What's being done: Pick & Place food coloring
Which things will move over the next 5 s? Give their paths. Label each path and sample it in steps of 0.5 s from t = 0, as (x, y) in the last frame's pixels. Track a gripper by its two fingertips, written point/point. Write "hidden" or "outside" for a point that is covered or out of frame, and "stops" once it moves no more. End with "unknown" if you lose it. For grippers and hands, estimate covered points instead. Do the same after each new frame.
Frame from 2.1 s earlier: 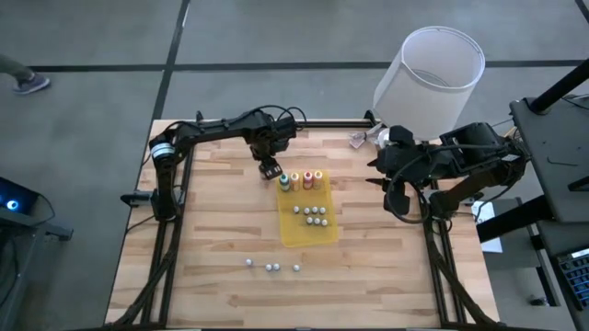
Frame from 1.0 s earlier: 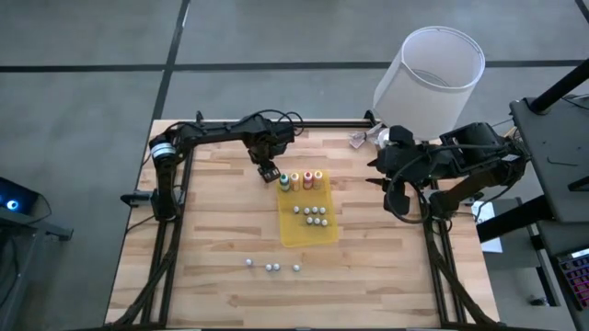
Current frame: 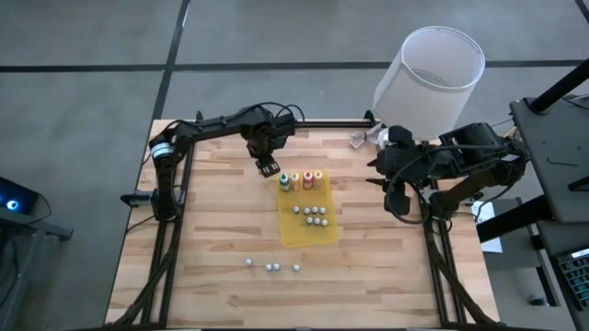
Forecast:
robot's left gripper: (262, 159)/(265, 164) (269, 151)/(272, 157) (274, 168)/(276, 174) (282, 187)/(284, 193) (285, 188)/(287, 195) (293, 185)/(295, 191) (292, 182)/(294, 188) (290, 182)/(292, 188) (287, 186)/(288, 192) stops

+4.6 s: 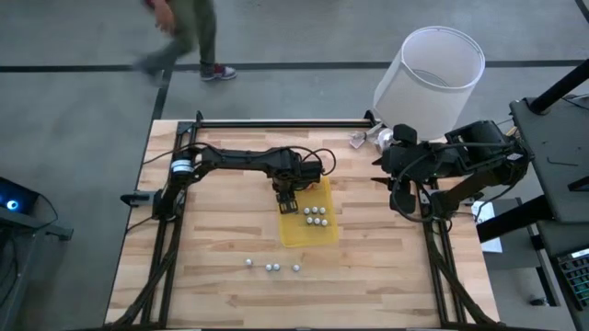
robot's left gripper: (286, 189)/(287, 195) (286, 189)/(288, 196) (288, 189)/(289, 198) (291, 185)/(292, 195) (298, 173)/(301, 183) (304, 164)/(306, 174) stops
robot's right gripper: (372, 178)/(373, 166) (372, 178)/(373, 166) (372, 178)/(373, 166) (372, 178)/(373, 166) (373, 178)/(373, 165) (372, 178)/(372, 165) (371, 178)/(372, 165) (371, 178)/(372, 165) (370, 174)/(371, 160) (401, 160)/(400, 146) (397, 168)/(396, 154)

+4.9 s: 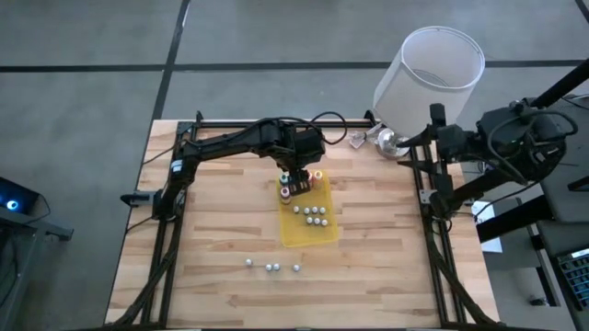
robot's right gripper: (397, 162)/(396, 148) (397, 181)/(394, 168) (379, 202)/(375, 190) (380, 196)/(376, 185) (389, 198)/(385, 188) (394, 200)/(390, 190) (384, 204)/(381, 194) (381, 206)/(378, 196) (378, 212)/(374, 203) stops

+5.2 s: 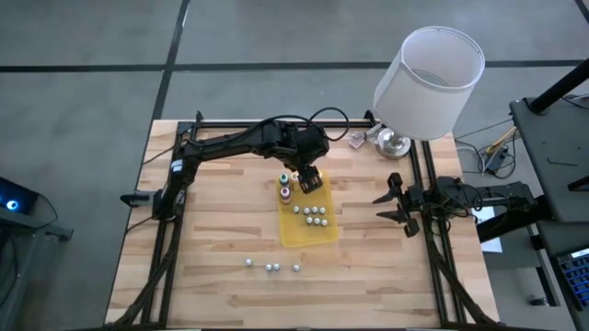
robot's left gripper: (309, 162)/(314, 172) (310, 162)/(314, 172) (310, 163)/(315, 172) (310, 163)/(315, 172) (310, 162)/(315, 172) (311, 162)/(315, 172) (309, 170)/(311, 181) (293, 174)/(295, 185) (289, 194)/(290, 206) (280, 221)/(278, 234) (270, 240)/(267, 253)
robot's right gripper: (376, 214)/(373, 204) (374, 209)/(372, 201) (372, 202)/(372, 202) (370, 198)/(370, 198) (369, 204)/(369, 204) stops

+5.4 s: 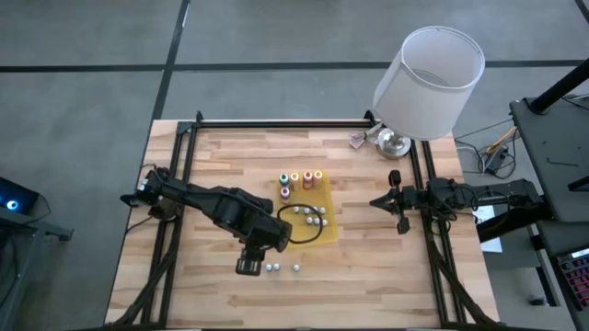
robot's left gripper: (266, 241)/(264, 254) (264, 228)/(261, 241) (254, 231)/(252, 243) (256, 239)/(253, 250) (257, 248)/(255, 259) (256, 258)/(253, 269) stops

